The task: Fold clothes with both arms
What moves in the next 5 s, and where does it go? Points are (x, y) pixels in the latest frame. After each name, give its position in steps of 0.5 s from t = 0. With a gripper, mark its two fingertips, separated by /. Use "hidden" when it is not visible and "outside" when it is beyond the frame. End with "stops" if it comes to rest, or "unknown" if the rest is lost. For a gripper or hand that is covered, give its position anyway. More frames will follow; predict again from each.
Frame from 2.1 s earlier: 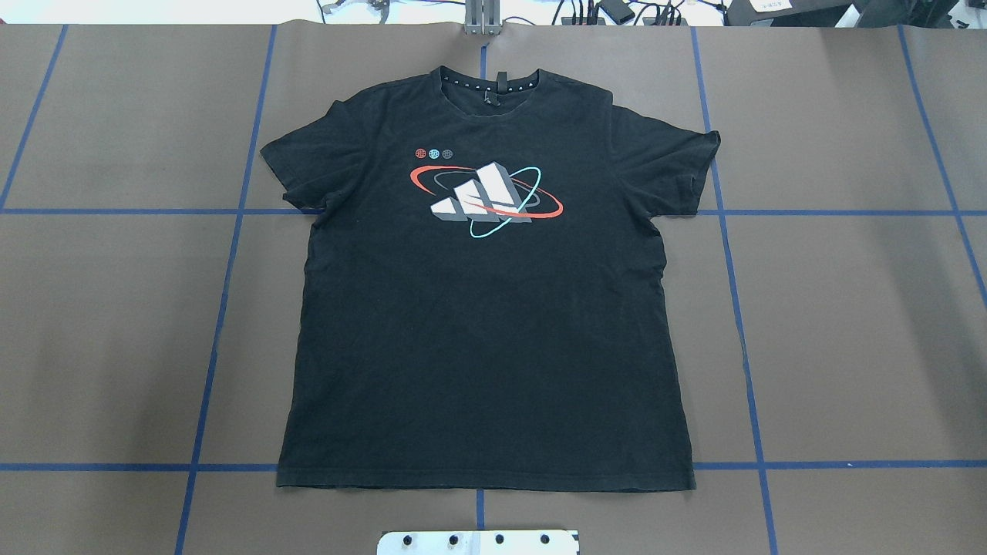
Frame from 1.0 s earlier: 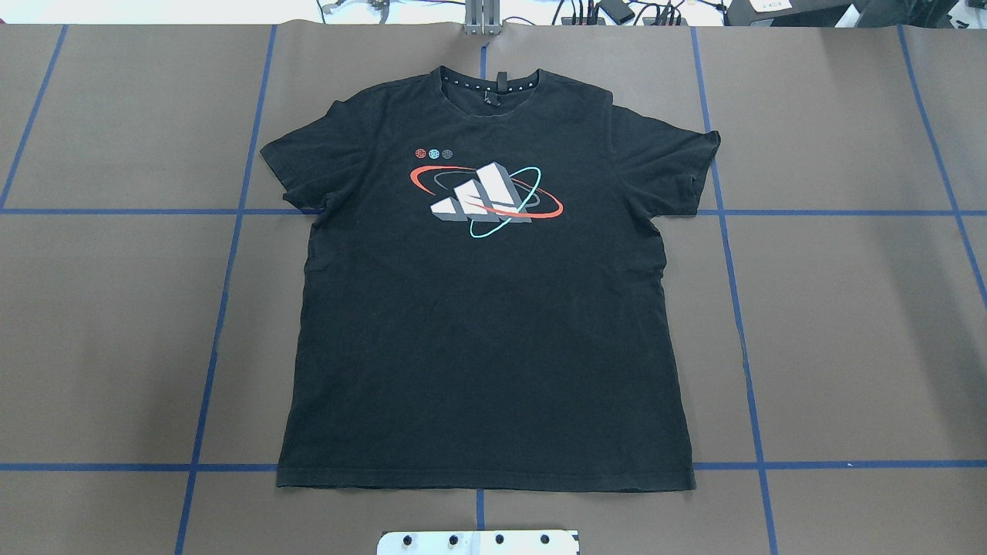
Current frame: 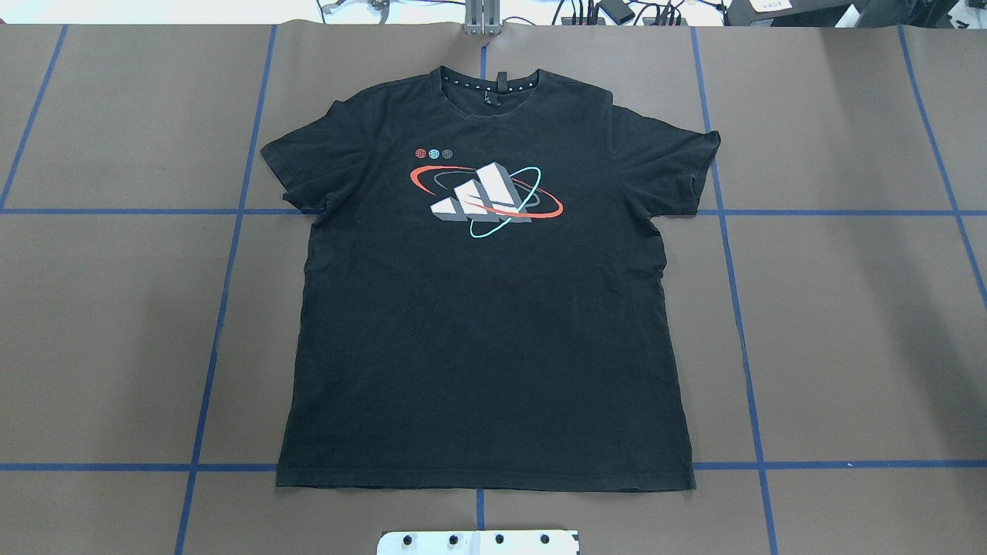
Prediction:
robot's left gripper: outside outside (4, 60)/(52, 62) (19, 62)/(67, 62) (22, 58)/(70, 58) stops
robot's right gripper: (985, 168)/outside (883, 127)/(938, 128) (786, 105)/(839, 106) (704, 89)/(753, 96) (688, 119)/(734, 125) (691, 133)/(732, 138) (702, 137)/(718, 139) (700, 128)/(702, 129) (667, 86)/(668, 86) (582, 97)/(583, 97) (531, 108)/(532, 108)

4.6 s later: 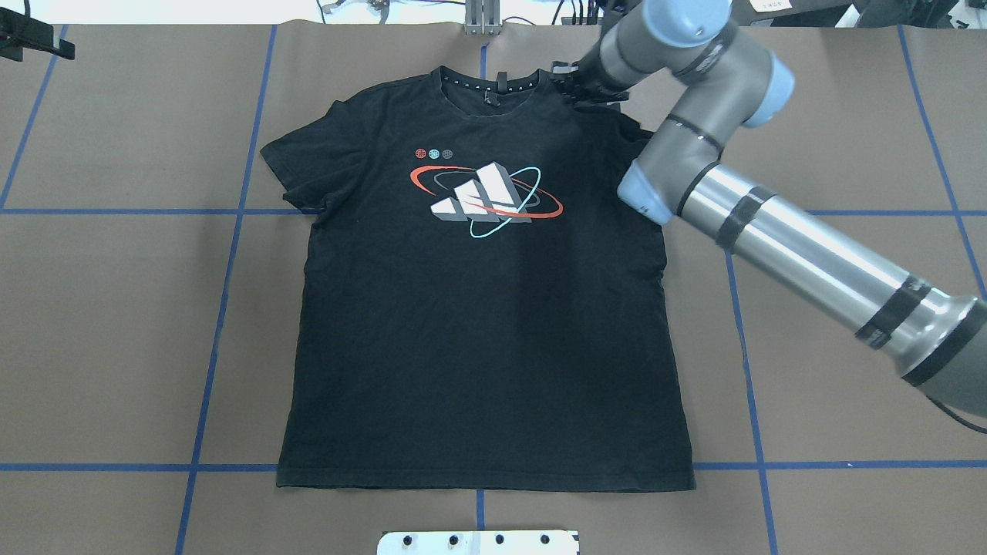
robot's left gripper: (23, 55)/(71, 54) (23, 56)/(71, 55) (55, 66)/(101, 62) (216, 114)/(259, 106) (256, 122)/(295, 115) (252, 130)/(289, 124) (252, 142)/(289, 136) (258, 150)/(293, 145) (254, 150)/(287, 145) (257, 150)/(286, 146) (262, 151)/(284, 147)
robot's right gripper: (566, 101)/(567, 101) (531, 108)/(532, 108) (531, 78)/(551, 84) (544, 27)/(593, 47) (546, 22)/(596, 43) (545, 21)/(595, 43) (544, 20)/(594, 42) (547, 15)/(597, 38) stops

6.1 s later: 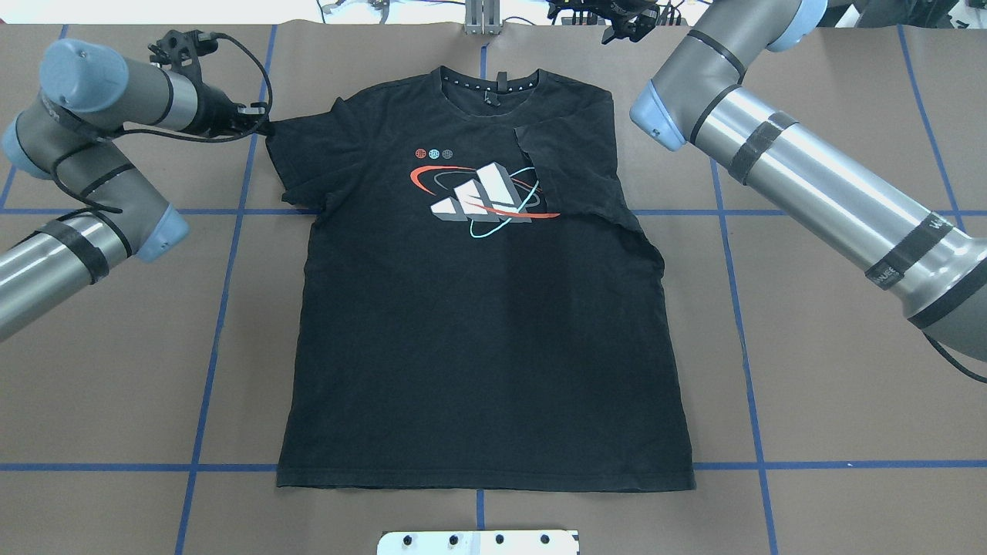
robot's left gripper: (275, 120)/(276, 120) (343, 117)/(344, 117) (411, 124)/(412, 123) (414, 119)/(415, 119) (413, 122)/(433, 106) (376, 154)/(416, 124) (281, 223)/(318, 197) (228, 264)/(260, 236) (264, 326)/(297, 301) (279, 358)/(312, 338) (266, 376)/(300, 357)
robot's right gripper: (552, 15)/(602, 38) (558, 14)/(608, 38) (569, 26)/(618, 48) (573, 30)/(621, 52) (573, 38)/(622, 60) (602, 85)/(649, 112) (636, 176)/(680, 209) (661, 257)/(701, 286) (663, 327)/(703, 351) (690, 375)/(731, 397) (667, 439)/(710, 455)

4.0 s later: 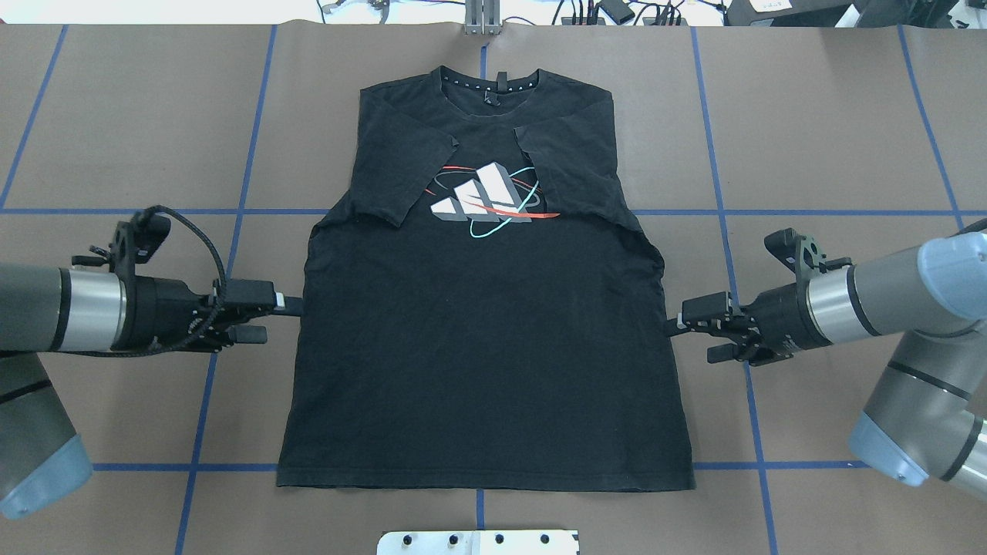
robot's left gripper: (266, 329)/(299, 304) (279, 359)/(311, 339) (265, 376)/(299, 357) (245, 385)/(279, 365) (238, 388)/(272, 368) stops
robot's right gripper: (665, 329)/(704, 353) (690, 378)/(731, 399) (667, 441)/(710, 457) (662, 468)/(707, 482) (660, 472)/(705, 486) (666, 473)/(693, 482) (673, 471)/(695, 479) (676, 469)/(700, 477) (673, 473)/(698, 481) (672, 474)/(692, 481) (683, 477)/(684, 478)

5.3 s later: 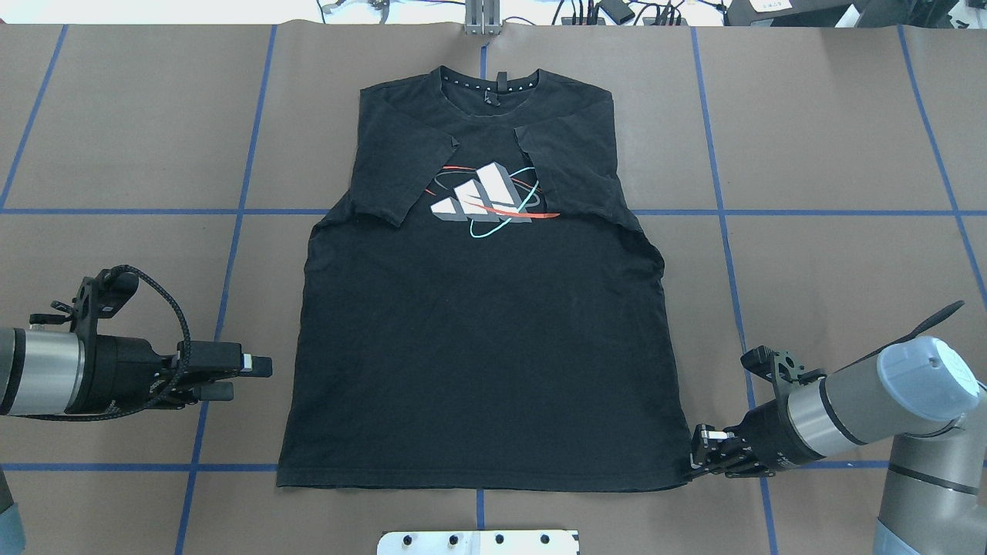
black T-shirt: (486, 293) (484, 293) (484, 293) (484, 293) (484, 293) (484, 293) (484, 293) (484, 293) (484, 294) (490, 317) (492, 336)
robot's left gripper: (236, 389)/(271, 369) (250, 420)/(289, 401) (264, 451)/(304, 432) (263, 459)/(304, 440) (279, 466)/(316, 449) (282, 465)/(315, 449) (291, 461)/(313, 452) (307, 458)/(308, 457) (310, 458)/(310, 457) (301, 477)/(301, 476) (304, 498)/(304, 498)
robot's right gripper: (682, 471)/(683, 472) (675, 456)/(677, 456) (673, 447)/(674, 448) (668, 446)/(669, 446) (661, 443)/(663, 444) (661, 441)/(662, 442) (661, 440)/(662, 440) (667, 436)/(668, 437) (681, 426)/(682, 427) (719, 451)/(720, 452) (745, 477)/(746, 477)

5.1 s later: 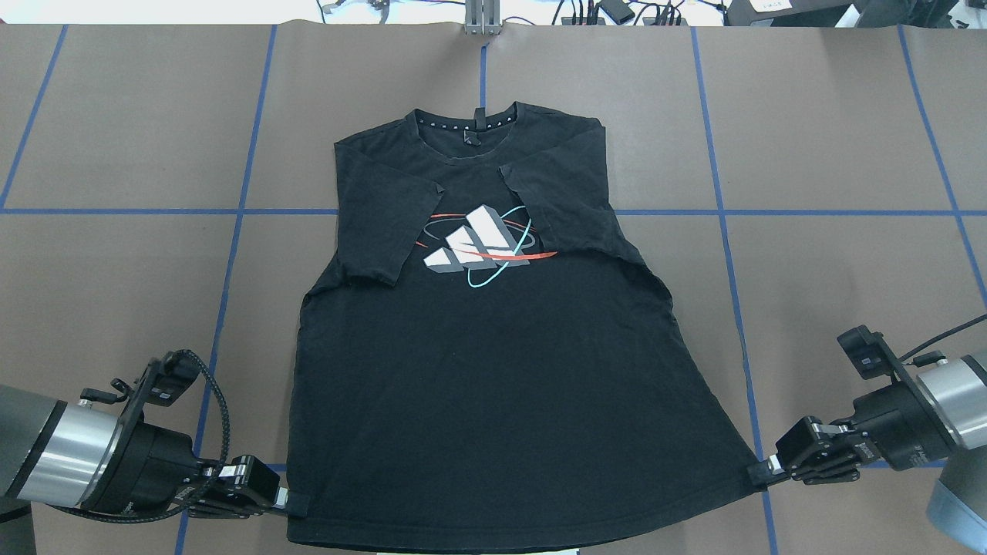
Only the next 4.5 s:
black T-shirt: (492, 341) (485, 330) (490, 272) (485, 260) (478, 247) (472, 235) (473, 227) (470, 225) (467, 218) (466, 213)
robot's left gripper: (306, 504)/(306, 504) (303, 450)/(304, 450) (322, 366)/(322, 365) (296, 305)/(297, 304) (291, 265)/(291, 264) (280, 220)/(281, 220) (299, 195)/(300, 194) (301, 182)/(301, 181) (287, 173)/(288, 172) (282, 141)/(282, 141)
robot's right gripper: (748, 478)/(748, 479) (714, 404)/(715, 405) (687, 314)/(688, 315) (683, 241)/(684, 242) (689, 186)/(689, 187) (665, 145)/(666, 146) (650, 129)/(651, 131) (620, 134)/(620, 135) (641, 117)/(641, 118) (653, 108)/(653, 109)

